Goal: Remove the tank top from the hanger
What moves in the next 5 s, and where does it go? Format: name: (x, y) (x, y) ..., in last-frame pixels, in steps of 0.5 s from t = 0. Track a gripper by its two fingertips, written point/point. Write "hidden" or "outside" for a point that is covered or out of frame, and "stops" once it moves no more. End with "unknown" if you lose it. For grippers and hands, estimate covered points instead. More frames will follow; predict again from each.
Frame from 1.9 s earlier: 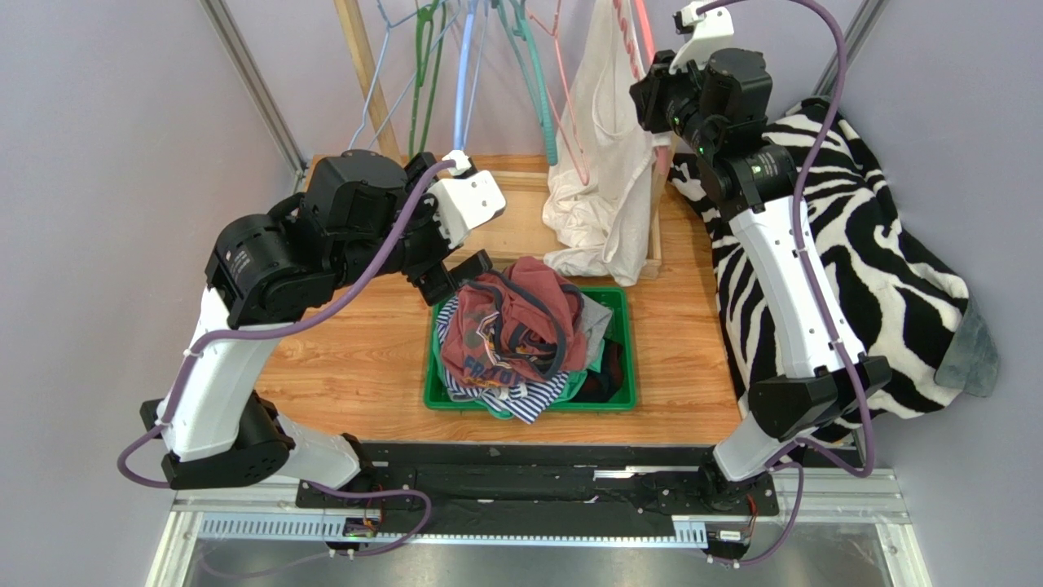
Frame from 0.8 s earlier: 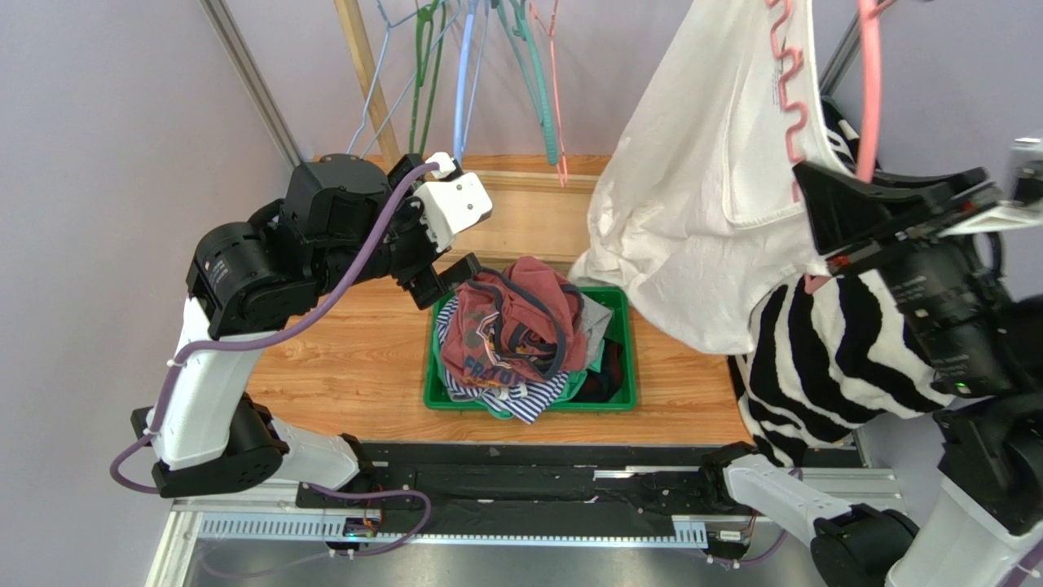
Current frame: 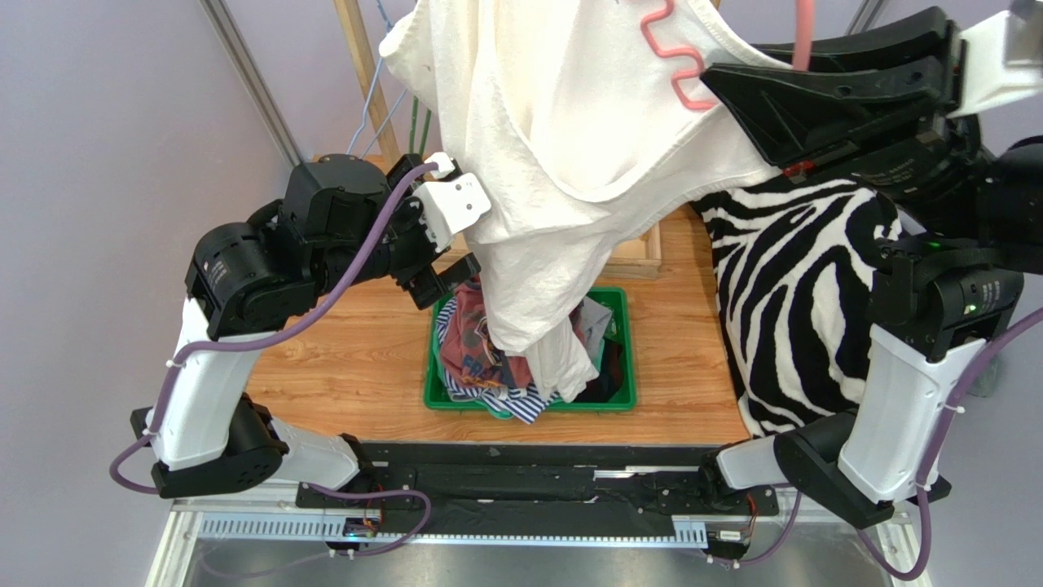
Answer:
white tank top: (557, 147) (567, 166) (513, 179) (540, 171) (563, 160) (544, 197) (526, 278) (517, 288) (512, 284) (506, 303) (508, 319)
pink hanger with wavy bar: (676, 0) (701, 8) (629, 16) (670, 13) (684, 4) (584, 54) (549, 204) (536, 233) (528, 219) (509, 244) (497, 266)
robot's left gripper: (432, 208)/(465, 268) (415, 204)/(451, 263) (344, 184)/(396, 240) (325, 186)/(381, 238) (340, 193)/(392, 246) (347, 199)/(396, 253) (355, 206)/(398, 267) (358, 186)/(401, 254) (333, 188)/(382, 256) (371, 220)/(399, 295) (434, 217)/(441, 252)
robot's right gripper: (719, 61)/(722, 52) (718, 41)/(721, 30) (626, 38)/(629, 32) outside outside (615, 113)/(618, 108) (603, 266)/(604, 260) (639, 300)/(639, 292) (628, 276)/(629, 269) (591, 289)/(590, 283) (585, 312)/(584, 306)

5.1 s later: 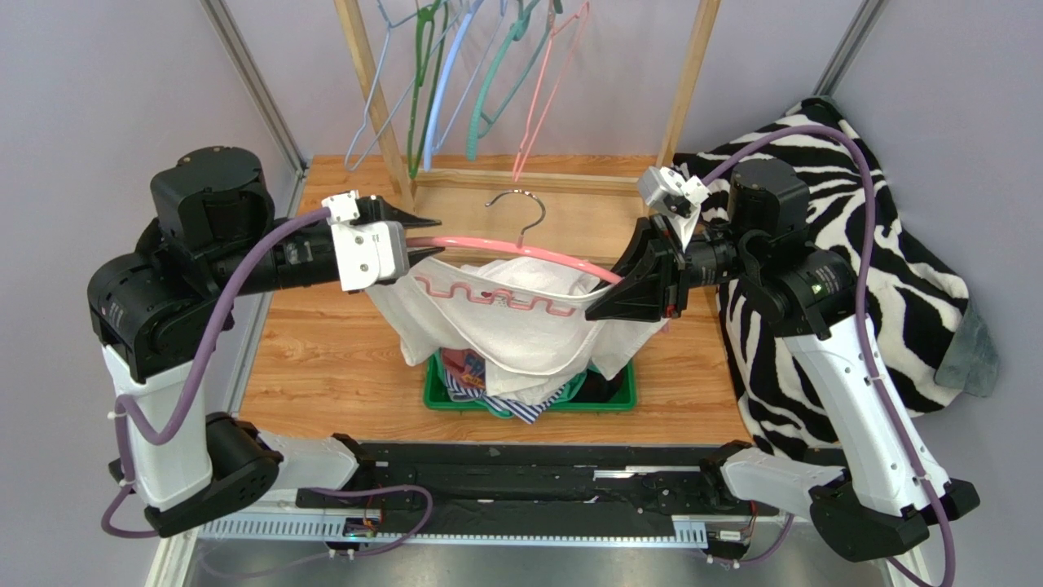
white tank top: (508, 321) (502, 322) (487, 327) (485, 320) (486, 318) (484, 318) (484, 318) (486, 316) (488, 314) (496, 303) (502, 301)
pink hanger with wavy bar: (495, 269) (487, 270) (472, 281) (458, 265) stops
robot's left gripper: (441, 225)/(445, 248) (468, 236)/(468, 261) (463, 256)/(463, 259) (449, 237)/(450, 240) (446, 234)/(447, 237) (445, 237)/(446, 240) (446, 236)/(447, 239) (446, 234)/(447, 237) (447, 233)/(448, 236) (441, 234)/(442, 237) (422, 233)/(424, 236)
robot's right gripper: (585, 312)/(583, 307) (575, 307)/(574, 301) (573, 297)/(572, 276) (626, 256)/(650, 228) (619, 294)/(643, 278) (611, 267)/(626, 261) (601, 284)/(614, 277) (593, 294)/(609, 288) (596, 280)/(596, 280) (649, 234)/(649, 234) (686, 229)/(686, 229)

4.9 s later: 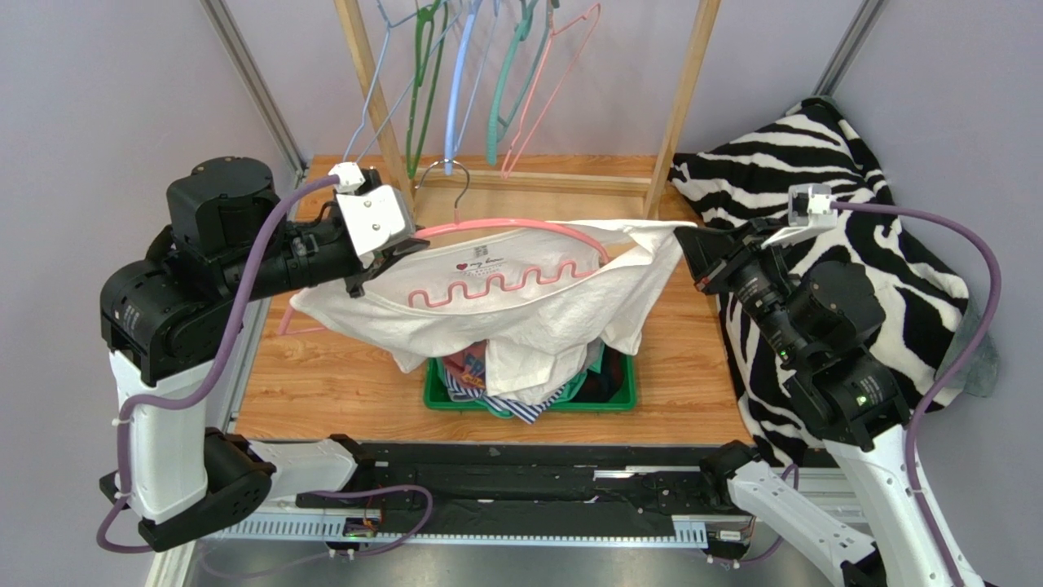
white tank top: (502, 300) (504, 308) (494, 321) stops
pink hanger with wavy bar: (453, 261) (456, 256) (488, 238) (502, 270) (502, 280) (493, 278) (485, 281) (484, 274) (486, 274) (478, 290) (468, 300)
robot's left gripper: (425, 236)/(426, 239) (420, 233)/(421, 236) (455, 210)/(456, 214) (489, 233)/(489, 236) (492, 254)/(492, 257) (483, 253)/(483, 256) (475, 257)/(475, 260) (474, 249)/(474, 253) (478, 249)/(479, 252) (469, 268)/(470, 272) (448, 276)/(448, 280)
robot's right gripper: (680, 228)/(680, 228) (669, 243)/(669, 243) (647, 287)/(675, 273) (651, 308)/(679, 271) (601, 293)/(610, 248) (588, 313)/(589, 284) (577, 294)/(577, 294) (575, 303)/(574, 300) (565, 314)/(565, 314) (607, 316)/(611, 279) (575, 310)/(574, 267)

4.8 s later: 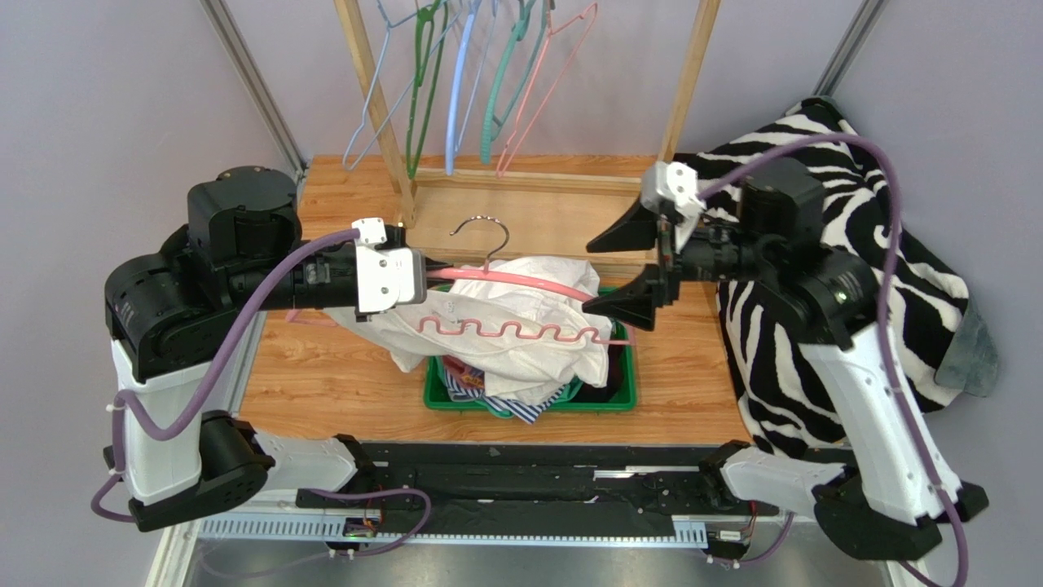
white tank top: (492, 326) (493, 326) (496, 325) (496, 319) (503, 300) (513, 284) (517, 278) (519, 263) (522, 267) (528, 279) (528, 285)
pink hanger with wavy bar: (468, 300) (469, 300) (484, 298) (509, 279) (534, 248) (556, 230) (575, 232) (609, 242) (644, 272) (667, 297) (719, 286)
robot's left gripper: (453, 275)/(453, 279) (449, 277)/(449, 282) (464, 272)/(464, 276) (442, 194)/(459, 274) (370, 189)/(413, 254) (450, 214)/(478, 271) (477, 237)/(477, 237) (477, 177)/(477, 177) (481, 119)/(481, 119) (520, 109)/(520, 109) (528, 170)/(528, 170)
robot's right gripper: (585, 304)/(589, 248) (577, 323)/(573, 302) (575, 324)/(575, 320) (583, 310)/(584, 306) (635, 291)/(637, 286) (639, 292)/(641, 287) (663, 297)/(665, 291) (693, 317)/(695, 311) (717, 361)/(719, 356) (720, 418)/(721, 413) (798, 435)/(800, 429)

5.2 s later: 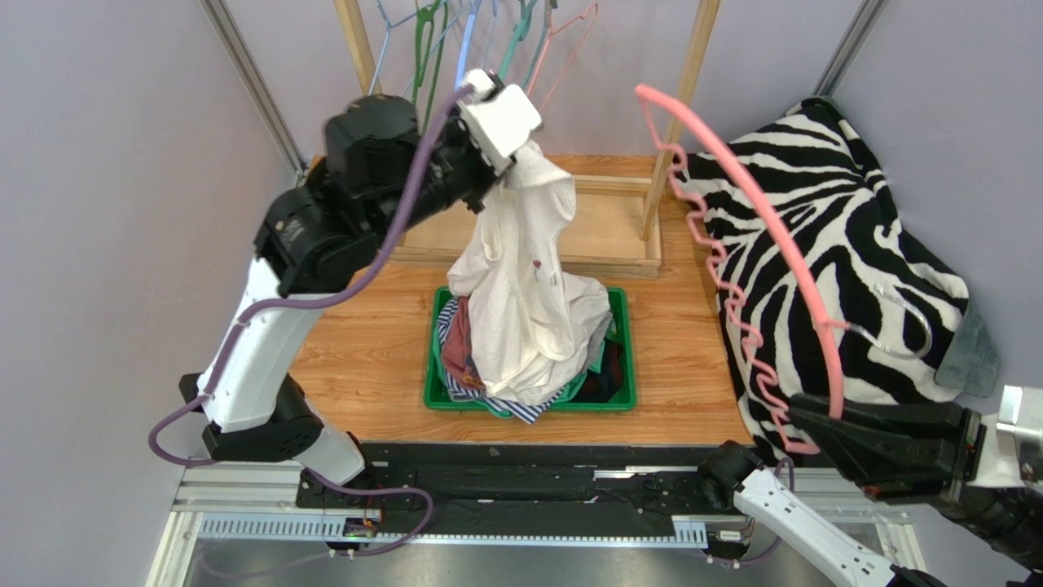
white tank top: (525, 287) (501, 234) (515, 292) (518, 271) (520, 340) (520, 347) (526, 352) (527, 350) (525, 344) stops
pink hanger with wavy bar: (756, 269) (751, 229) (756, 212) (755, 212) (756, 217) (728, 228) (659, 236) (650, 199) (651, 148) (657, 162) (655, 108)
robot's left gripper: (519, 144)/(519, 144) (435, 38)/(435, 38) (534, 106)/(534, 106) (534, 60)/(534, 60) (534, 227)/(534, 227) (517, 323)/(517, 323) (522, 328)/(523, 333) (520, 318)/(525, 361) (511, 301)/(516, 350) (516, 218)/(531, 277) (407, 189)/(443, 255)
robot's right gripper: (789, 402)/(792, 396) (749, 312)/(754, 310) (747, 296)/(751, 294) (744, 296)/(748, 295) (747, 301)/(751, 299) (725, 299)/(729, 297) (663, 292)/(667, 291) (650, 246)/(653, 245) (656, 196)/(660, 195) (659, 208)/(662, 208) (660, 162)/(664, 162)

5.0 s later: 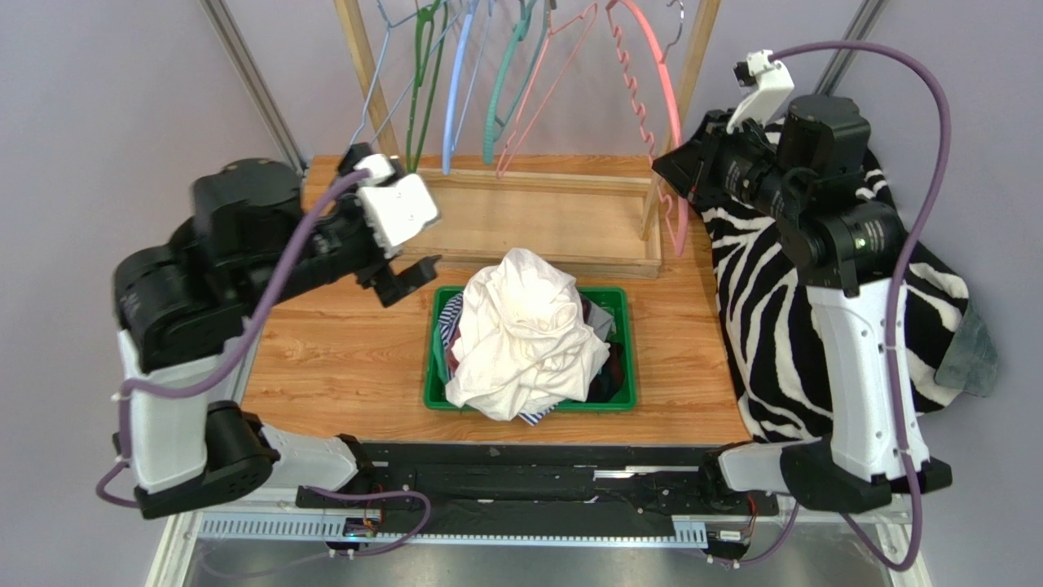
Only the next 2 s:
pink hanger with wavy bar: (655, 109) (666, 73) (655, 55) (649, 60) (657, 65)
robot's left gripper: (407, 189)/(443, 255) (305, 149)/(368, 198) (318, 152)/(379, 197) (353, 191)/(402, 239) (395, 204)/(436, 248)
robot's right gripper: (660, 162)/(664, 162) (672, 111)/(675, 111) (657, 92)/(660, 92) (641, 93)/(644, 94) (623, 132)/(648, 133)

